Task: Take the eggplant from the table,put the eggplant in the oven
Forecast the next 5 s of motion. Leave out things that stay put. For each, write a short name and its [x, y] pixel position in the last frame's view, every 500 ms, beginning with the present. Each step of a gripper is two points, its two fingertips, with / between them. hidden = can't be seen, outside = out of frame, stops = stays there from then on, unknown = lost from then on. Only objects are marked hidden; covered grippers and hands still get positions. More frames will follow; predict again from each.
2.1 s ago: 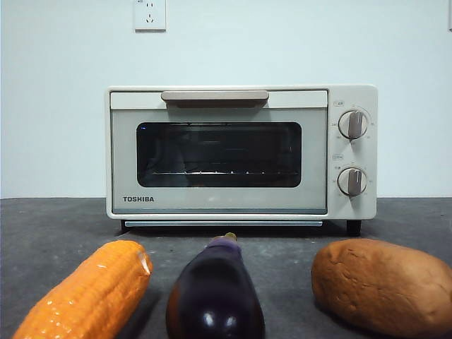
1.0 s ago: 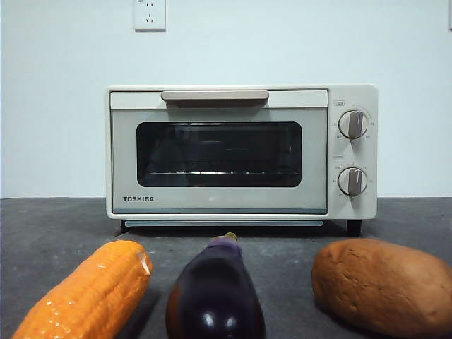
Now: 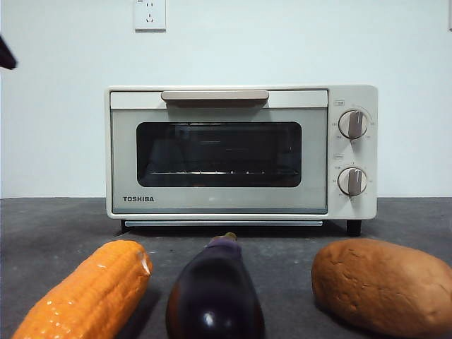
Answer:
purple eggplant: [216, 294] [216, 294] [216, 294] [232, 284] [317, 156] [374, 10] hidden hidden hidden [273, 93] [234, 142]
oven door with glass window: [219, 151] [219, 151] [219, 151] [219, 151] [219, 151] [219, 151] [217, 174] [213, 226] [212, 228] stops
left gripper: [13, 68]/[16, 64] [46, 73]/[50, 69] [50, 73]/[54, 69] [47, 76]/[52, 72] [78, 70]/[82, 66] [155, 72]/[159, 68] [198, 89]/[204, 86] [201, 94]/[208, 91] [129, 73]/[135, 70] [19, 118]/[25, 114] [12, 132]/[18, 127]
right gripper: outside [384, 69]/[401, 76] [221, 179]/[296, 202] [185, 266]/[259, 273] [205, 242]/[260, 247] outside outside outside outside [227, 98]/[240, 90] [204, 156]/[210, 144]

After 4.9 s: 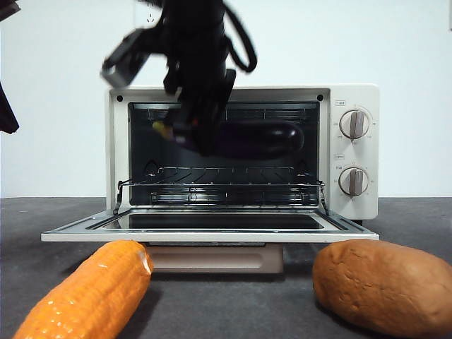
purple eggplant: [234, 138] [230, 158] [231, 159] [232, 160] [232, 160] [233, 160] [233, 159] [236, 154] [234, 147] [234, 153] [234, 154]
oven door with glass window: [212, 230] [212, 230] [212, 230] [212, 230] [212, 230] [212, 229] [212, 225] [214, 200] [218, 152] stops
left gripper: [11, 132]/[18, 128] [14, 131]/[21, 126] [16, 130]/[22, 125] [20, 148]/[26, 143] [37, 217]/[44, 212] [57, 263]/[64, 258] [68, 264]/[75, 259] [79, 230]/[85, 224] [101, 140]/[105, 136] [76, 28]/[80, 24] [28, 5]/[32, 1]
right gripper: [205, 153]/[210, 141] [200, 165]/[209, 155] [198, 166]/[211, 155] [198, 135]/[209, 127] [195, 47]/[210, 44] outside outside outside outside [353, 97]/[361, 101] [402, 108]/[406, 113]

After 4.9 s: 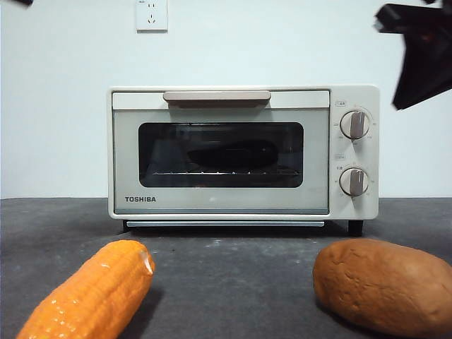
right gripper: [393, 104]/[398, 109] [422, 116]/[425, 123] [418, 109]/[422, 116] [418, 108]/[421, 115] [417, 107]/[421, 114] [417, 107]/[421, 114] [417, 107]/[421, 114] outside outside outside outside

